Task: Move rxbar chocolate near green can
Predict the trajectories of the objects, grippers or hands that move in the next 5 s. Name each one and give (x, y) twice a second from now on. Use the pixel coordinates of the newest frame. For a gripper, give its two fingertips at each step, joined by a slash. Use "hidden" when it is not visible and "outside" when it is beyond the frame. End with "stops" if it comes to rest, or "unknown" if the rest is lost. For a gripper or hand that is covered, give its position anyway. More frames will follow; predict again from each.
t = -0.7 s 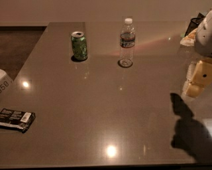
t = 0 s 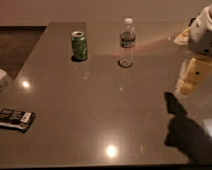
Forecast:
robot gripper: (180, 96)/(183, 72) (151, 94)/(155, 71) (123, 91)/(127, 69) (100, 96)/(104, 73) (82, 106)/(85, 82) (65, 118)/(67, 92) (55, 122)/(58, 96) (47, 122)/(52, 96) (40, 122)/(46, 96) (29, 128)/(36, 102) (20, 134)/(29, 106)

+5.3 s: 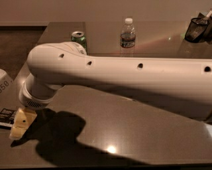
black rxbar chocolate bar: (16, 120) (16, 118) (16, 115) (18, 112) (24, 105) (35, 96) (51, 84) (62, 77) (69, 72) (73, 70) (77, 69)
robot gripper: (15, 138)/(24, 110) (14, 132)/(21, 109) (14, 126)/(19, 109) (15, 119)/(20, 107) (22, 113)/(26, 101) (33, 104)/(37, 92) (49, 93)/(52, 82) (60, 85)/(64, 75) (67, 79)/(70, 69) (71, 76)/(74, 67) (75, 75)/(78, 66)

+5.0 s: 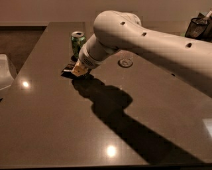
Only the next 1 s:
robot gripper: (75, 75)/(78, 66) (75, 77)/(79, 65) (73, 84)/(80, 61)

